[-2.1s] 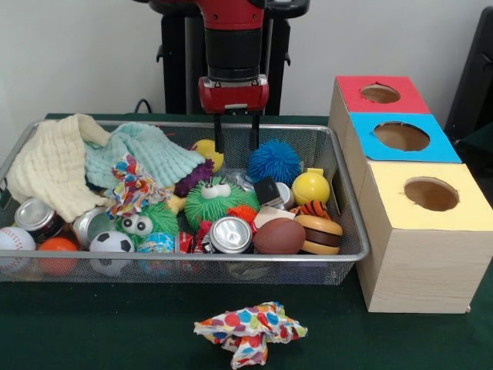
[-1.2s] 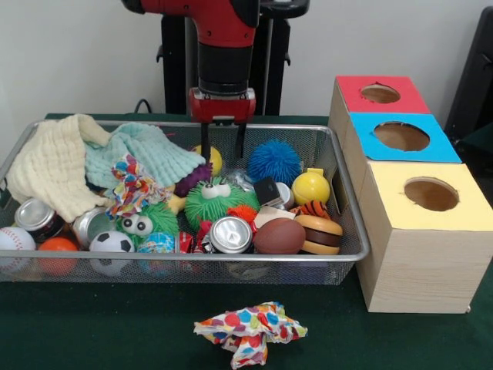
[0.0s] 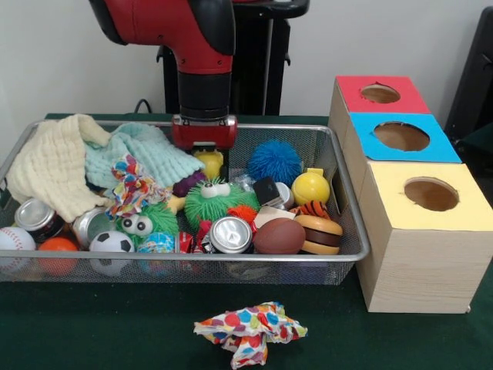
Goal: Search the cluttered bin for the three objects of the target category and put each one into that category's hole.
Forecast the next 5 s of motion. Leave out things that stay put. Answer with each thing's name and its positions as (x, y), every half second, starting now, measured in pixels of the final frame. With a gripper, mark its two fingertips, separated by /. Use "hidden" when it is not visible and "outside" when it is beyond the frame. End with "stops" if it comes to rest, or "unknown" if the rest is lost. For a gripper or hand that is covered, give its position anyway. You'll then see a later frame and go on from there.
smooth yellow ball: (207, 163) (208, 163) (217, 162) (219, 163) (223, 164) (230, 164) (239, 162) (246, 161) stops
purple spiky toy: (189, 183) (189, 183) (193, 181) (194, 180) (196, 180) (198, 179) (200, 177) stops
gripper: (217, 183)/(193, 183) (219, 186)/(196, 187) (232, 181)/(209, 183) (235, 183)/(212, 185) (239, 183)/(217, 186) (245, 184)/(224, 187) (265, 184)/(244, 188) (288, 182)/(268, 187) (285, 184)/(264, 188) stops

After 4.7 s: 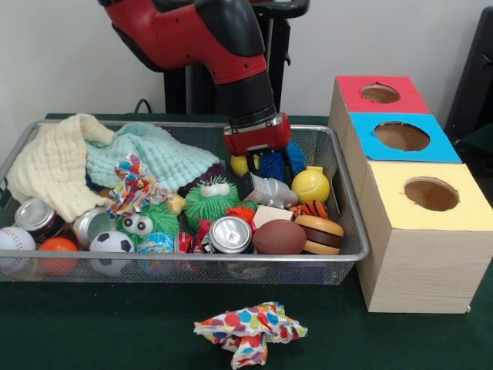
smooth yellow ball: (246, 162) (244, 161) (238, 162) stops
gripper: (285, 185)/(262, 189) (285, 184)/(261, 189) (283, 185)/(260, 190) (283, 187)/(260, 192) (283, 194)/(259, 198) (274, 197)/(274, 197) (278, 196)/(278, 196) (273, 185)/(273, 185) (274, 178)/(274, 178) (275, 178)/(275, 178) (285, 176)/(276, 178)

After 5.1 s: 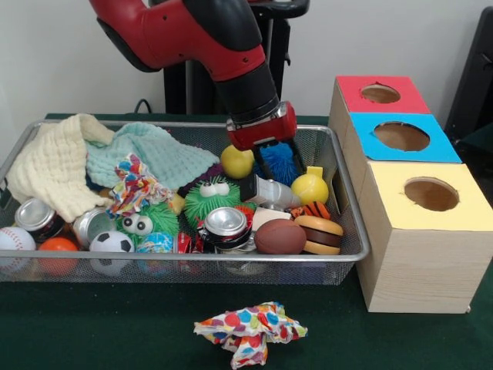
crushed soda can: (226, 228) (226, 228) (226, 228) (226, 228) (222, 223) (216, 218) (218, 221) stops
gripper: (295, 174)/(272, 180) (302, 171)/(279, 178) (281, 181)/(259, 188) (277, 193)/(256, 199) (256, 199)/(232, 204) (256, 199)/(232, 203) (270, 194)/(247, 198) (282, 193)/(261, 197) (284, 191)/(264, 195) (284, 192)/(271, 195) (286, 193)/(286, 193)

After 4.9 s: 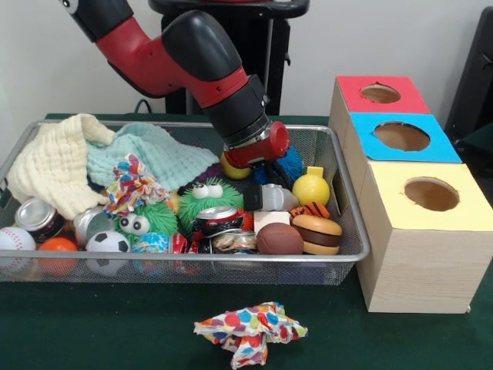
blue spiky ball: (278, 167) (279, 166) (280, 166) (280, 166) (283, 158) (282, 156) (277, 160) (273, 165) (274, 171) (272, 179) (269, 181)
gripper: (286, 193)/(286, 193) (286, 193)/(283, 194) (290, 192)/(270, 197) (290, 192)/(269, 197) (295, 157)/(274, 162) (296, 144)/(273, 150) (287, 142)/(266, 148) (282, 151)/(260, 157) (276, 157)/(262, 161) (265, 179)/(265, 179) (258, 175)/(258, 175)

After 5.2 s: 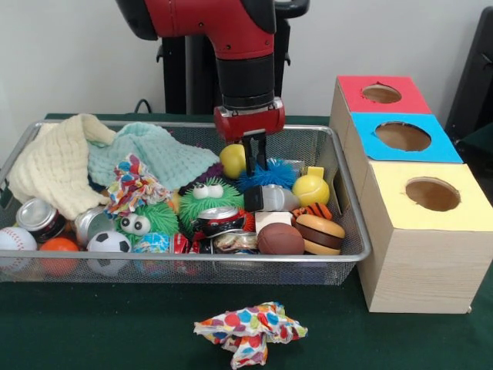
blue spiky ball: (267, 180) (253, 175) (237, 177) (230, 177) (223, 180) (206, 182) (200, 182) (197, 182) (213, 180) (239, 177) (240, 177)
smooth yellow ball: (235, 160) (234, 159) (243, 160) stops
green spiky toy with eyes: (210, 205) (210, 205) (208, 207) (206, 209) (201, 214) (196, 217) (196, 219) (196, 219) (199, 213) (203, 206) (203, 206)
gripper: (255, 175)/(255, 175) (233, 178)/(233, 178) (213, 178)/(213, 178) (204, 181)/(204, 181) (197, 184)/(197, 184) (178, 186)/(178, 186) (170, 189)/(170, 189) (169, 189)/(169, 189) (162, 185)/(145, 188) (144, 177)/(119, 178) (176, 162)/(149, 164)

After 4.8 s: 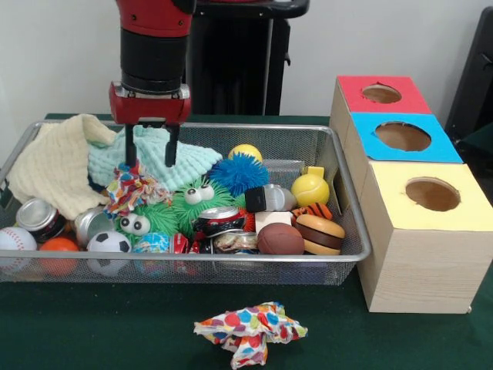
blue spiky ball: (240, 177) (240, 177) (240, 177) (240, 177) (239, 178) (236, 178) (233, 179) (231, 179) (227, 177) (222, 173) (226, 172)
smooth yellow ball: (245, 161) (245, 161) (245, 161) (245, 161) (245, 161) (245, 161) hidden hidden hidden (253, 162) (272, 163)
silver toy with black base: (270, 198) (270, 198) (270, 198) (270, 198) (271, 200) (273, 201) (276, 201) (276, 201) (273, 200) (253, 192) (225, 186)
green spiky toy with eyes: (203, 206) (203, 206) (203, 206) (203, 206) (203, 206) (202, 206) (201, 207) (201, 207) (198, 206) (187, 202) (174, 193)
gripper: (161, 166)/(133, 167) (216, 162)/(190, 165) (261, 170)/(235, 175) (265, 183)/(238, 188) (272, 191)/(245, 197) (283, 204)/(257, 210) (286, 210)/(262, 215) (284, 211)/(263, 215) (283, 207)/(263, 210) (256, 198)/(238, 200) (222, 189)/(204, 191)

